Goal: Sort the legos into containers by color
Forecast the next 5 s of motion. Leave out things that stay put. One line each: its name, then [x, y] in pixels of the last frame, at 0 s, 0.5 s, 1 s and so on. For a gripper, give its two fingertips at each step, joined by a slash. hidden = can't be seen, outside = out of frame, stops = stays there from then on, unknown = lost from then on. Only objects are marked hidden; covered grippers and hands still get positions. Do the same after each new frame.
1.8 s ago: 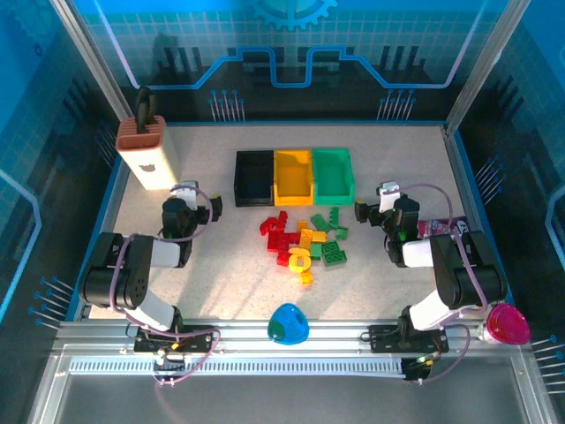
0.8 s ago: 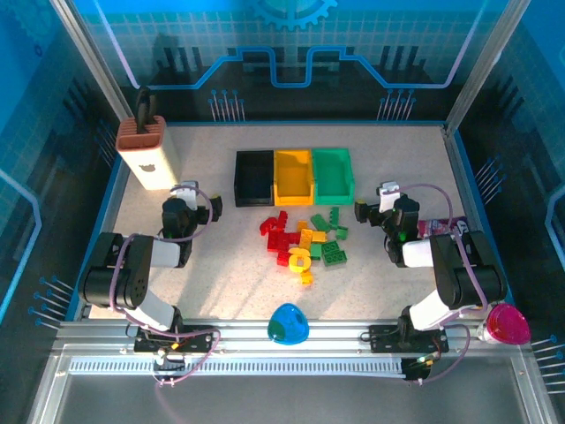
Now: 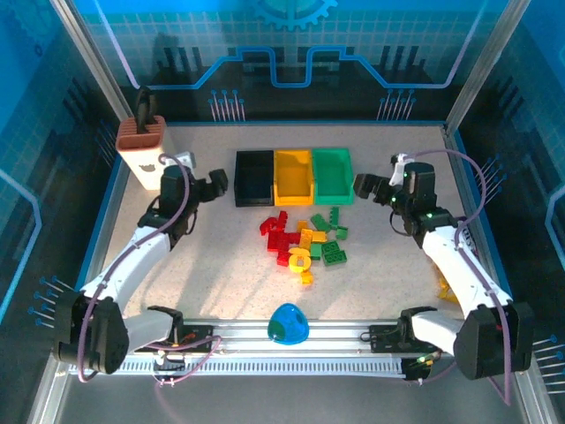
small yellow lego brick: [306, 277] [306, 277] [306, 277] hidden hidden hidden hidden hidden hidden [291, 174] [296, 171]
left gripper: [193, 190]/[222, 183] [218, 224]/[248, 222] [236, 251]/[266, 251] [228, 248]/[256, 244] [226, 248]/[255, 243] [225, 249]/[253, 244] [225, 248]/[253, 244] [225, 249]/[253, 245] [224, 253]/[252, 248] [225, 254]/[253, 251] [238, 255]/[265, 255]
right gripper: [358, 186]/[385, 194] [334, 233]/[361, 233] [311, 272]/[339, 267] [294, 284]/[322, 278] [290, 282]/[316, 278] [292, 282]/[317, 279] [294, 282]/[314, 279] [298, 259]/[312, 257] [298, 202]/[313, 201] [285, 176]/[304, 174] [294, 185]/[316, 183]

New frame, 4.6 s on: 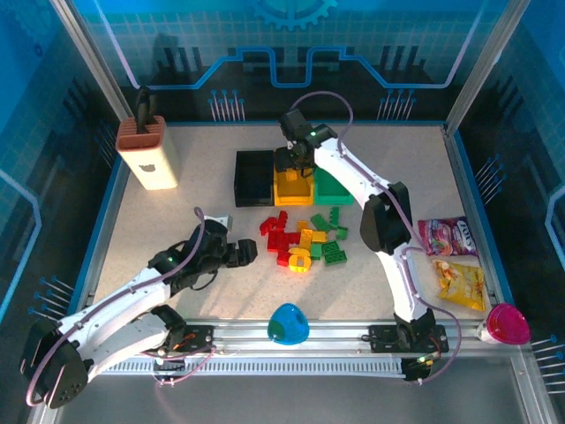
small yellow lego brick: [291, 174] [297, 170] [302, 166] stops
square red lego brick: [283, 258] [283, 258] [283, 258] [283, 258] [283, 258] hidden hidden hidden [260, 177] stops
left gripper: [225, 254]/[253, 252] [241, 255]/[268, 255] [257, 256]/[283, 259] [269, 254]/[292, 257] [275, 255]/[290, 257] [262, 231]/[276, 233] [249, 201]/[264, 203] [241, 167]/[260, 166] [233, 173]/[259, 169] [222, 195]/[250, 190] [218, 208]/[245, 202]
right gripper: [282, 170]/[302, 169] [297, 189]/[320, 187] [311, 207]/[337, 205] [320, 214]/[347, 215] [328, 216]/[355, 218] [330, 221]/[356, 224] [329, 227]/[356, 229] [320, 237]/[347, 238] [304, 250]/[331, 246] [290, 259]/[317, 255] [285, 264]/[313, 261]

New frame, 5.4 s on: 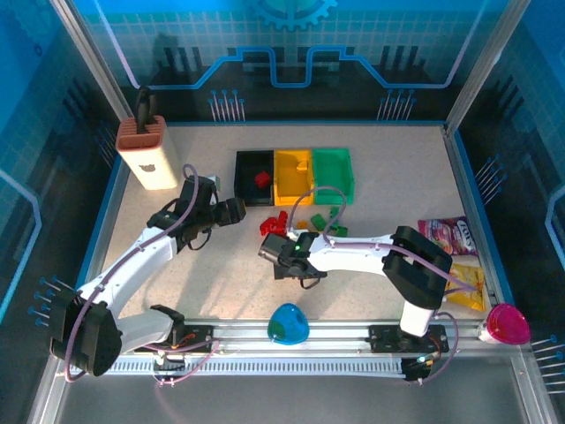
left gripper: [215, 218]/[242, 212] [214, 219]/[242, 213] [213, 222]/[241, 215] [213, 227]/[240, 221] [214, 237]/[241, 231] [214, 245]/[242, 239] [214, 248]/[242, 242] [223, 242]/[250, 238] [242, 226]/[267, 227] [251, 225]/[271, 225] [260, 223]/[276, 224]
right gripper: [282, 268]/[309, 267] [285, 267]/[310, 266] [286, 264]/[307, 263] [282, 243]/[304, 242] [280, 198]/[301, 197] [277, 172]/[300, 170] [275, 175]/[302, 172] [284, 196]/[312, 193] [311, 238]/[338, 237] [317, 238]/[344, 238] [323, 238]/[350, 240]

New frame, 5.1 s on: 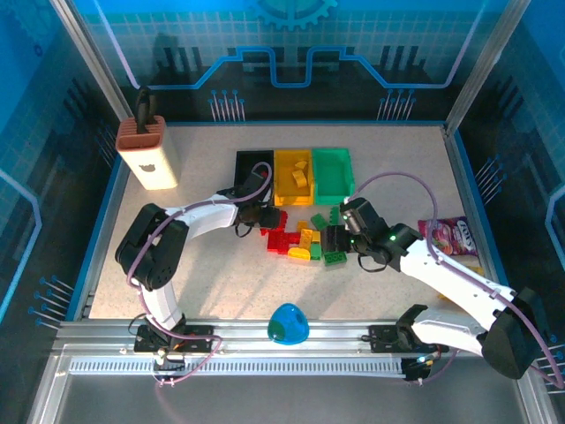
stepped red lego brick: [268, 226] [262, 230] [256, 233] [255, 234] [255, 235] [251, 194] [250, 182] [251, 176] stops
left gripper: [262, 223]/[277, 223] [254, 226]/[272, 226] [246, 229]/[267, 229] [246, 231]/[264, 231] [248, 232]/[262, 232] [243, 192]/[257, 193] [233, 187]/[252, 186] [221, 191]/[246, 187] [211, 210]/[238, 205] [204, 234]/[231, 228] [205, 235]/[232, 229]
right gripper: [324, 238]/[351, 240] [324, 239]/[351, 241] [324, 240]/[351, 242] [324, 241]/[351, 243] [324, 242]/[351, 244] [326, 243]/[354, 245] [317, 247]/[343, 246] [305, 253]/[330, 246] [294, 258]/[317, 246] [287, 263]/[306, 246] [290, 265]/[307, 247]

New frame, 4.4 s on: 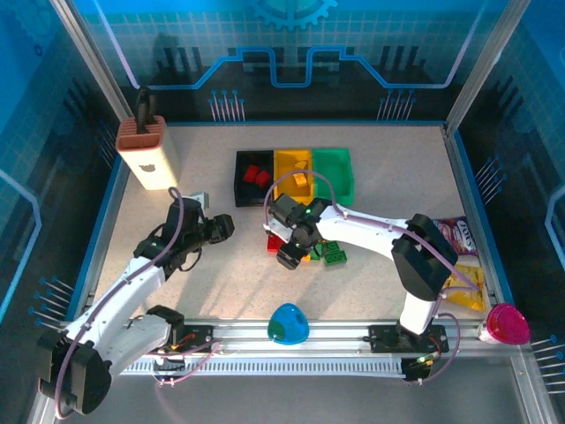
curved yellow lego brick: [299, 253] hidden hidden hidden hidden hidden hidden hidden hidden [289, 185] [288, 187]
left gripper: [204, 234]/[231, 228] [204, 235]/[232, 228] [205, 235]/[232, 229] [205, 235]/[232, 229] [205, 235]/[232, 229] [205, 236]/[232, 230] [205, 236]/[232, 230] [209, 243]/[237, 237] [216, 253]/[244, 248] [225, 250]/[252, 248] [241, 238]/[266, 239]
right gripper: [287, 262]/[306, 246] [289, 265]/[307, 247] [291, 265]/[306, 248] [292, 263]/[305, 248] [293, 261]/[303, 249] [293, 260]/[303, 248] [294, 257]/[304, 245] [296, 202]/[305, 191] [287, 180]/[302, 169] [289, 193]/[313, 182] [310, 228]/[335, 219]

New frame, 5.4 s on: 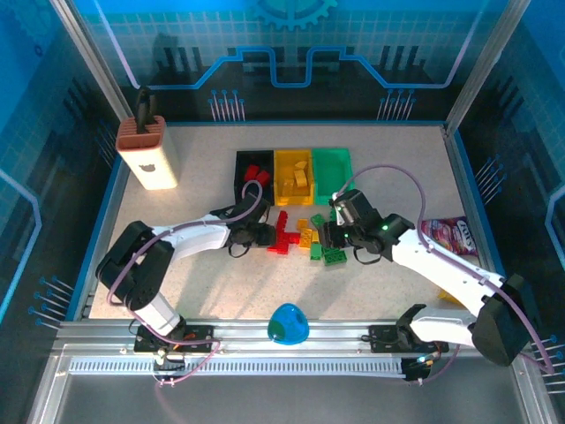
long red lego brick: [273, 240] [266, 239] [258, 239] [259, 239] [259, 239] hidden [236, 189] [240, 177] [252, 169] [253, 190] [253, 190]
left gripper: [260, 238]/[274, 239] [254, 238]/[265, 239] [244, 239]/[257, 240] [246, 240]/[264, 241] [251, 236]/[267, 238] [244, 219]/[258, 220] [231, 197]/[245, 197] [233, 181]/[249, 180] [242, 166]/[262, 165] [230, 199]/[257, 194] [213, 247]/[241, 241]
right gripper: [323, 237]/[349, 232] [324, 238]/[350, 234] [323, 238]/[350, 235] [323, 238]/[349, 235] [323, 240]/[349, 238] [320, 242]/[346, 239] [317, 246]/[344, 243] [318, 255]/[345, 253] [317, 260]/[344, 257] [295, 244]/[321, 240] [272, 224]/[298, 221]

